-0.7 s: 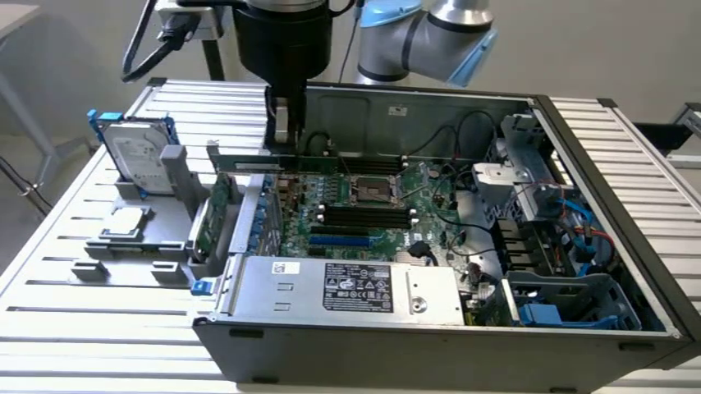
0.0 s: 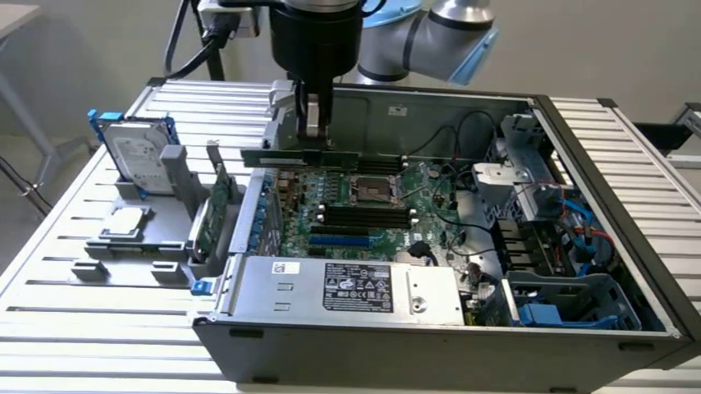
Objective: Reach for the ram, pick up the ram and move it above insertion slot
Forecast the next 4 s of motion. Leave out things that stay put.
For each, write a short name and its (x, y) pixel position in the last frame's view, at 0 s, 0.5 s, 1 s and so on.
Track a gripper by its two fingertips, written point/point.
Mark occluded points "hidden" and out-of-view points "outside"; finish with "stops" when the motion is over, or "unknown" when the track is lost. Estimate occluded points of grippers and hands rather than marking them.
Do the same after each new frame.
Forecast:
green RAM module: (300, 160) (316, 157) (332, 153) (348, 150) (356, 144) (363, 139) (368, 138) stops
gripper: (316, 159)/(316, 161) (332, 156)/(332, 157) (349, 153)/(349, 155) (364, 149)/(364, 151) (372, 142)/(372, 143) (377, 136)/(377, 138) (382, 136)/(383, 137) stops

